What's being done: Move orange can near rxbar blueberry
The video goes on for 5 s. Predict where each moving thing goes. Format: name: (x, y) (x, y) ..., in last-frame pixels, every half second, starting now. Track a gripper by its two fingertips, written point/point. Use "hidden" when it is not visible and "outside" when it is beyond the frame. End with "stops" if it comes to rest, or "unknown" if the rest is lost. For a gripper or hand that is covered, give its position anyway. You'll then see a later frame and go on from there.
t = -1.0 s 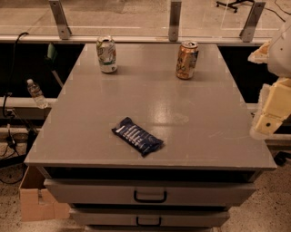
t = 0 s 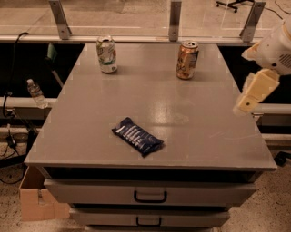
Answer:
orange can: (187, 60) (187, 60) (187, 60) (187, 60) (185, 61) (183, 61) (182, 58) (178, 58) (168, 65) (154, 82) (143, 90)
robot gripper: (237, 111)/(243, 55) (217, 92)/(229, 50) (200, 80)/(215, 46) (187, 71)/(202, 44) (180, 67)/(193, 46) (176, 63)/(187, 47) (174, 59)/(185, 45) (170, 59)/(181, 46) (161, 67)/(172, 52) (146, 85)/(157, 67) (137, 95)/(146, 74)

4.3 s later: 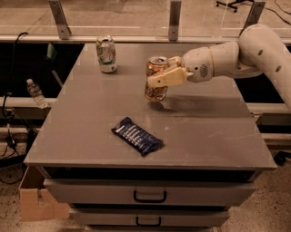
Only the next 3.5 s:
orange can: (157, 79) (147, 87) (137, 95) (131, 101) stops
robot gripper: (150, 82)/(161, 65) (140, 92)/(150, 72) (130, 102)/(139, 79) (125, 109)/(133, 83) (127, 111)/(135, 82) (146, 111)/(147, 68) (173, 91)/(179, 38) (194, 71)/(207, 13)

